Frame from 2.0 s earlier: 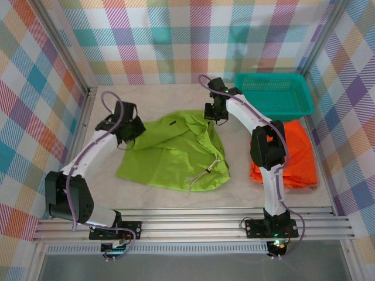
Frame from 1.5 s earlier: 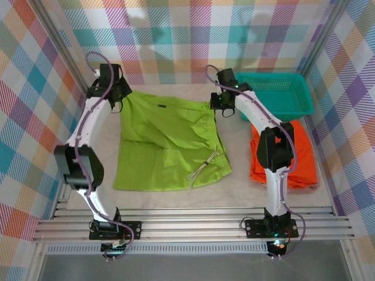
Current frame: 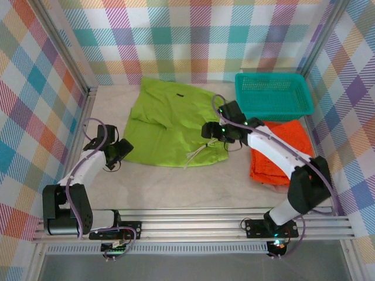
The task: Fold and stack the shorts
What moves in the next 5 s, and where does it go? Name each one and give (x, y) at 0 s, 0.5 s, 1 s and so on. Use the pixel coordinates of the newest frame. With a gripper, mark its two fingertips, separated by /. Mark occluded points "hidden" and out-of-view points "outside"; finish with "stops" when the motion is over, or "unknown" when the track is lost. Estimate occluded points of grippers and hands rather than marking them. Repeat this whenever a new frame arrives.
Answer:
lime green shorts: (175, 125) (175, 125) (176, 125) (176, 125) (175, 125) (169, 120) (163, 130) (163, 140) (165, 144) (165, 143) (167, 136)
robot's left gripper: (115, 161)/(128, 149) (118, 161)/(127, 151) (120, 159)/(122, 157) (121, 148)/(121, 148) (120, 147)/(120, 147) (108, 128)/(108, 128) (96, 128)/(96, 128) (92, 121)/(92, 121) (88, 119)/(89, 119) (103, 135)/(103, 135) (109, 109)/(109, 109)
robot's right gripper: (204, 133)/(219, 136) (218, 149)/(231, 155) (225, 148)/(236, 154) (222, 151)/(231, 157) (221, 154)/(224, 157) (223, 140)/(223, 141) (229, 136)/(229, 136) (228, 138)/(228, 138) (232, 129)/(232, 129) (232, 143)/(233, 143) (227, 118)/(228, 118)

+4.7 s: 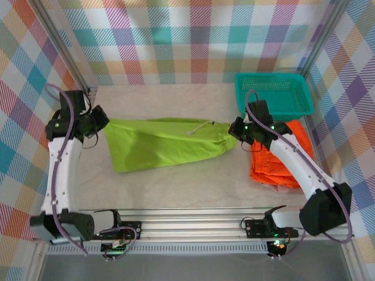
lime green shorts: (164, 142) (169, 132) (171, 132) (172, 132) (172, 139) (172, 149) (172, 149) (176, 152) stops
robot's left gripper: (103, 120)/(103, 120) (113, 105)/(116, 102) (113, 104)/(126, 90) (137, 149)/(149, 135) (134, 157)/(147, 144) (124, 156)/(137, 142) (142, 149)/(154, 135) (144, 160)/(156, 146) (142, 151)/(155, 139) (152, 159)/(166, 148) (153, 164)/(167, 153)
robot's right gripper: (231, 131)/(232, 131) (223, 104)/(230, 110) (204, 91)/(217, 102) (193, 102)/(205, 111) (199, 106)/(212, 116) (204, 125)/(217, 137) (194, 138)/(206, 149) (201, 158)/(214, 170) (211, 144)/(226, 154) (226, 158)/(243, 162) (226, 160)/(238, 163)

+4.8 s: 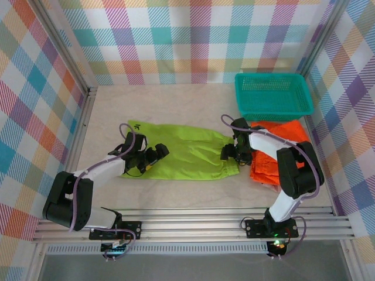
lime green shorts: (176, 153) (175, 152) (181, 152) (196, 149) (202, 148) (200, 150) (200, 149) (197, 150) (193, 151) (192, 153) (191, 155)
robot's left gripper: (153, 164)/(167, 153) (152, 164)/(167, 153) (144, 154)/(159, 143) (137, 155)/(152, 144) (153, 156)/(159, 152) (170, 160)/(170, 160) (175, 163)/(175, 163) (176, 162)/(176, 162) (176, 162)/(177, 162) (147, 165)/(160, 155) (158, 139)/(168, 124)
robot's right gripper: (225, 160)/(240, 163) (228, 159)/(231, 160) (232, 155)/(233, 155) (246, 130)/(247, 130) (244, 111)/(245, 110) (225, 118)/(226, 117) (208, 127)/(208, 127) (192, 141)/(193, 141) (183, 149)/(184, 149) (167, 151)/(179, 151) (172, 145)/(183, 154)

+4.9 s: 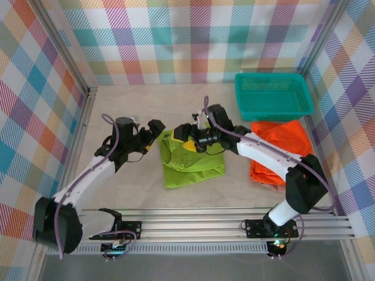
robot's left gripper: (154, 141)/(164, 127) (171, 131)/(178, 115) (173, 139)/(181, 124) (172, 138)/(182, 125) (169, 129)/(180, 117) (172, 154)/(185, 143) (171, 144)/(186, 136) (170, 164)/(185, 156) stops
robot's right gripper: (172, 138)/(183, 146) (166, 147)/(174, 160) (161, 158)/(169, 171) (161, 160)/(168, 174) (189, 139)/(199, 150) (199, 164)/(211, 176) (201, 151)/(217, 156) (212, 147)/(229, 147) (207, 150)/(220, 153) (205, 150)/(214, 154) (203, 153)/(206, 154)

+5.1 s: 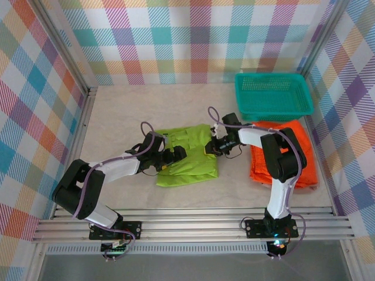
lime green shorts: (187, 155) (204, 150) (231, 147) (247, 140) (262, 132) (277, 138) (277, 144) (279, 147) stops
robot's left gripper: (170, 163)/(185, 156) (161, 153)/(176, 144) (162, 155)/(177, 146) (162, 154)/(177, 145) (163, 154)/(178, 145) (165, 152)/(179, 143) (166, 154)/(180, 144) (166, 153)/(181, 144) (166, 152)/(180, 143) (163, 150)/(178, 142) (133, 137)/(154, 131)
robot's right gripper: (204, 153)/(205, 154) (220, 142)/(220, 142) (243, 139)/(244, 139) (252, 129)/(253, 129) (269, 121)/(270, 120) (288, 124)/(289, 124) (301, 132)/(303, 131) (287, 122)/(312, 124) (255, 142)/(266, 155) (260, 144)/(267, 159) (258, 129)/(274, 135)

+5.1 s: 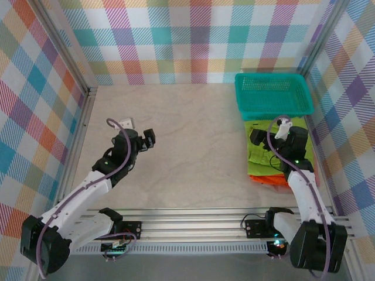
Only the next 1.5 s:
robot's left gripper: (126, 136)/(147, 131) (108, 146)/(129, 139) (114, 142)/(134, 138) (115, 141)/(135, 138)

